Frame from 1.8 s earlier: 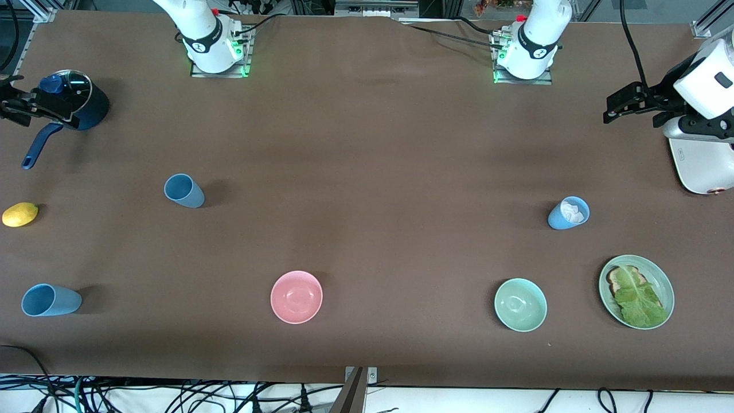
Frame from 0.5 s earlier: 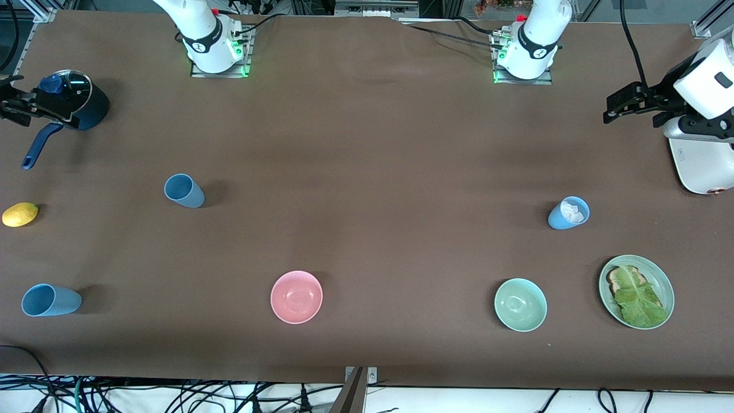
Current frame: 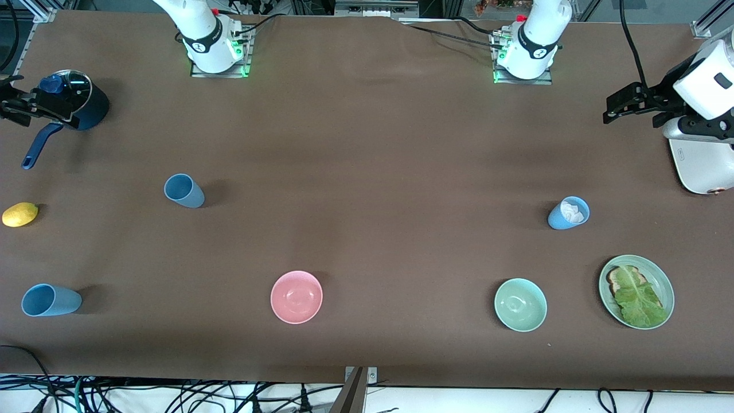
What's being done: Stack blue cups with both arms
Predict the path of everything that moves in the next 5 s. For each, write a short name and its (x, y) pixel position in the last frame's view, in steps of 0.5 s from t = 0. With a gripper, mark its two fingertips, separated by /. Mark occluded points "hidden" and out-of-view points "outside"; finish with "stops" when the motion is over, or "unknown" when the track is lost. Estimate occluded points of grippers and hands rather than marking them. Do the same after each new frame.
robot's left gripper: (606, 118)/(652, 122) (606, 119)/(652, 122) (606, 119)/(652, 123) (605, 120)/(650, 124) (604, 152)/(649, 154) (635, 177)/(675, 179) (606, 200)/(643, 202) (586, 202)/(621, 205) (579, 205)/(612, 207) (576, 213)/(609, 215) (571, 221)/(603, 222)

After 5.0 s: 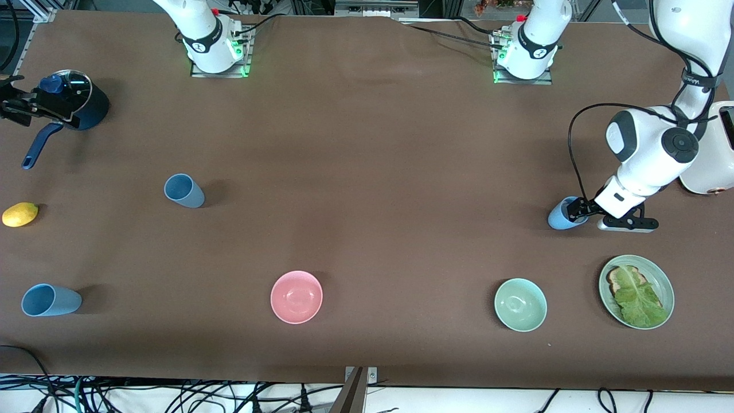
blue cup with crumpled paper: (569, 213) (570, 220) (572, 223) (581, 210) (589, 190) (566, 175) (477, 163) (403, 163) (366, 177) (355, 188) (350, 194)
robot's left gripper: (571, 220)/(603, 222) (576, 224)/(593, 225) (586, 226)/(588, 226) (592, 214)/(595, 214) (619, 188)/(622, 188) (583, 179)/(586, 179) (490, 161)/(493, 160) (407, 155)/(409, 154) (375, 169)/(377, 168) (364, 181)/(366, 180) (359, 191)/(361, 190)

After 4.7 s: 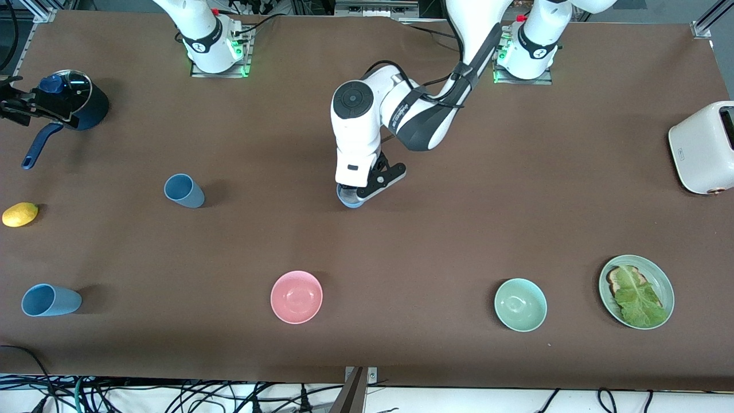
robot's left gripper: (362, 185)/(364, 184) (359, 193)/(361, 191) (357, 196)/(359, 195) (356, 197)/(359, 194) (352, 200)/(364, 192) (339, 201)/(366, 185) (364, 186)/(399, 175) (435, 181)/(475, 168) (528, 177)/(571, 161) (577, 180)/(615, 159) (622, 187)/(663, 171)
robot's right gripper: (30, 121)/(75, 124) (30, 121)/(75, 124) (30, 121)/(75, 124) (30, 121)/(75, 124) (30, 121)/(75, 123) (32, 120)/(77, 122) (54, 128)/(96, 128) (85, 156)/(123, 157) (125, 176)/(158, 177) (144, 186)/(175, 186) (161, 192)/(178, 193)

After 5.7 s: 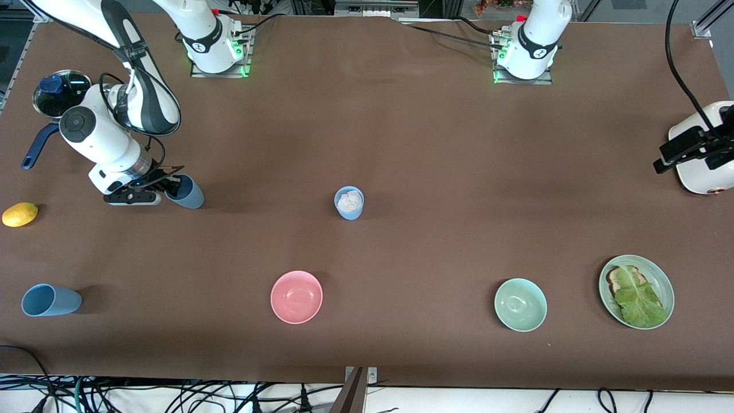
empty blue cup: (185, 192) (169, 180) (142, 161) (208, 162) (288, 171) (334, 185) (348, 190) (350, 193) stops
robot's left gripper: (658, 167)/(707, 164) (664, 131)/(715, 128) (657, 123)/(709, 124) (651, 112)/(702, 115) (639, 103)/(689, 108) (628, 102)/(676, 107) (622, 102)/(670, 108) (615, 102)/(663, 109) (614, 104)/(661, 111) (614, 105)/(661, 112) (612, 109)/(658, 116)
robot's right gripper: (171, 194)/(173, 194) (156, 184)/(157, 184) (126, 163)/(128, 163) (192, 162)/(194, 163) (275, 170)/(277, 170) (319, 183)/(321, 184) (334, 189)/(335, 190) (334, 190)/(336, 191) (327, 189)/(341, 194) (308, 185)/(341, 195) (238, 169)/(278, 174)

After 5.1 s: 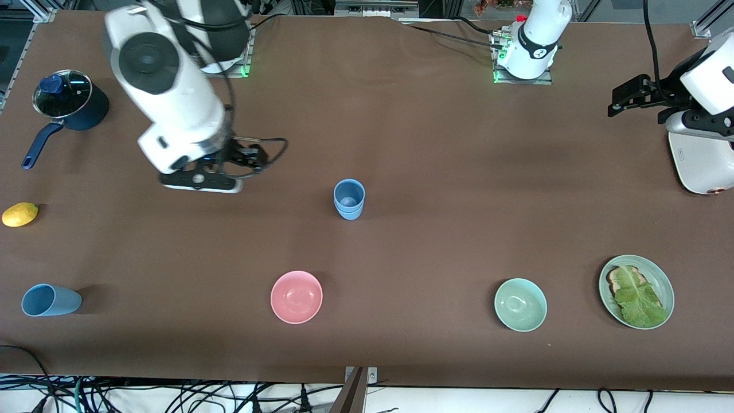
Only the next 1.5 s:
robot's right gripper: (211, 166)/(253, 170) (108, 154)/(153, 155) (61, 135)/(103, 140) (49, 135)/(93, 136)

